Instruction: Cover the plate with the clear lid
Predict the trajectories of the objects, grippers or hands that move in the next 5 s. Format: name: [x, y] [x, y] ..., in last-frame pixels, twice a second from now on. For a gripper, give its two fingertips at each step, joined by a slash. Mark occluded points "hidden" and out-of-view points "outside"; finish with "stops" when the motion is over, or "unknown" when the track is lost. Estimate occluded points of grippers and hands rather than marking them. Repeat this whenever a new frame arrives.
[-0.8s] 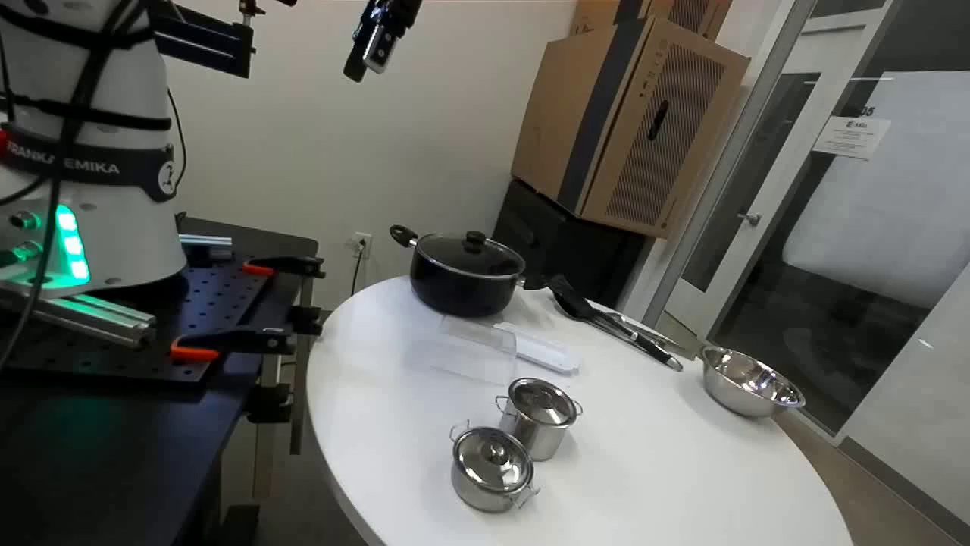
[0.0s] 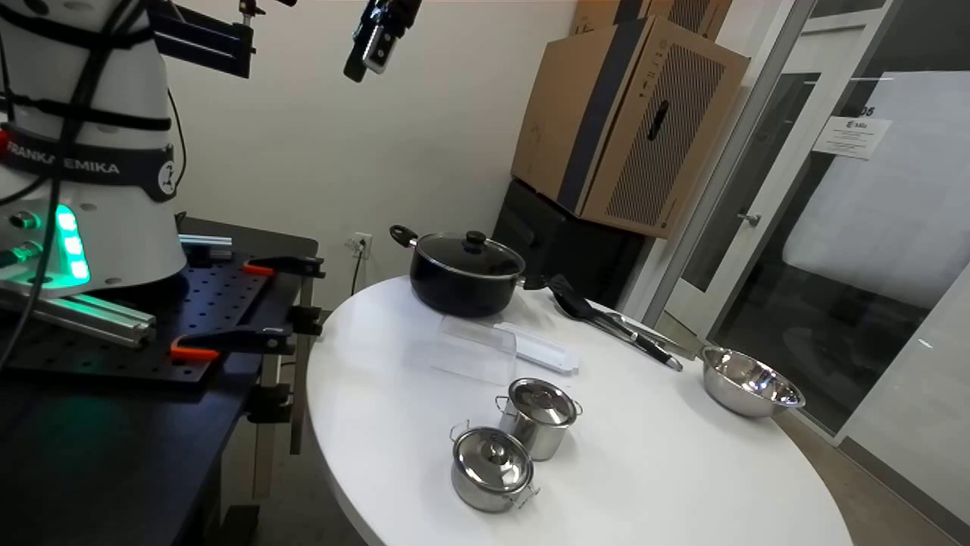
gripper: [374, 70]/[355, 81] [414, 128]/[413, 132] [470, 208]/[462, 200] [486, 260]/[482, 248] [490, 263]/[488, 252] [478, 291]/[477, 278] [479, 320]/[478, 304] [481, 333]/[479, 315] [483, 338]/[480, 320] [482, 343]/[478, 325] [479, 347]/[476, 328]

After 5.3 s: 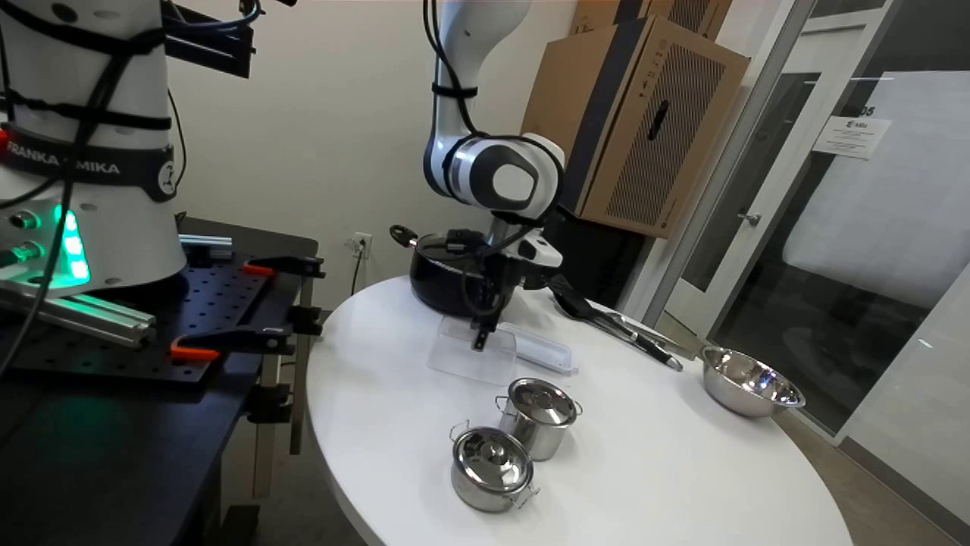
clear plastic lid: [474, 350] [477, 349] [487, 335] [503, 331] [520, 327] [535, 324] [536, 333] stops
gripper: [477, 350]/[475, 331] [478, 351]/[478, 334] [489, 335]/[488, 318] [513, 309]/[511, 294] [527, 313]/[527, 298] [535, 322]/[538, 308] [538, 330]/[541, 317] [541, 331]/[542, 317] [540, 333]/[543, 319] [543, 331]/[545, 317] [546, 320]/[548, 306]

